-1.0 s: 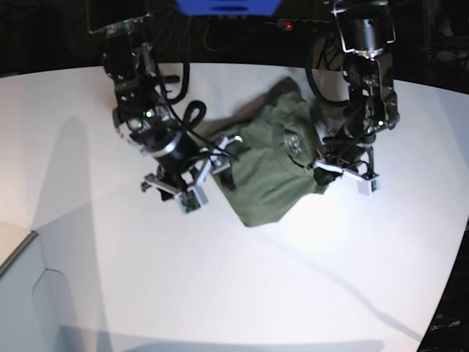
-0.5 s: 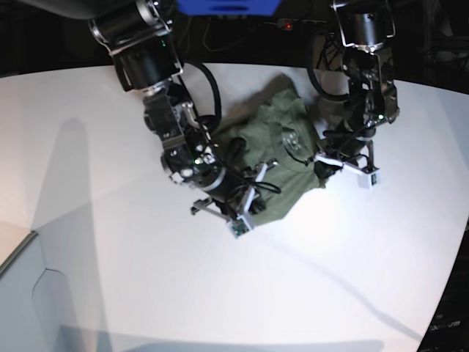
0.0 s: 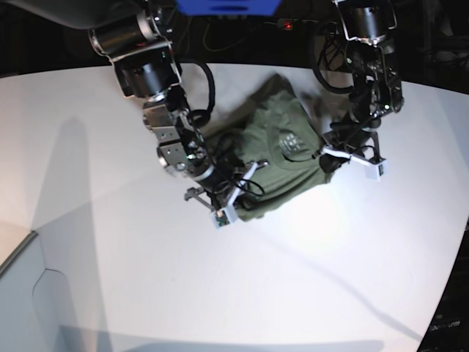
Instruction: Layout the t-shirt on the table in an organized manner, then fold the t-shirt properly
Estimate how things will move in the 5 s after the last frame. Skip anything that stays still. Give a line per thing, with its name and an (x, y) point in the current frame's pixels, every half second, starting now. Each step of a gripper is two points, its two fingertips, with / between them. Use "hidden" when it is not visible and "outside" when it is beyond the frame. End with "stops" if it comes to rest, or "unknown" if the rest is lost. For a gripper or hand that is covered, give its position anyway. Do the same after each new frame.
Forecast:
green t-shirt: (267, 152) (266, 155) (265, 158) (261, 162) (255, 170) (245, 176) (210, 152) (187, 132) stops
robot's left gripper: (332, 165)/(330, 165) (352, 171)/(336, 179) (342, 139)/(325, 147) (309, 136)/(292, 143) (302, 155)/(299, 155) (291, 179)/(289, 178) (243, 186)/(242, 183) (194, 177)/(194, 174) (200, 199)/(202, 174) (187, 240)/(191, 205) (305, 223)/(282, 196)
robot's right gripper: (248, 201)/(244, 203) (246, 203)/(242, 204) (224, 213)/(219, 215) (190, 193)/(175, 197) (164, 188)/(149, 190) (161, 187)/(145, 189) (97, 176)/(83, 174) (68, 147)/(55, 143) (71, 147)/(58, 143) (65, 144)/(52, 139) (51, 78)/(50, 77)

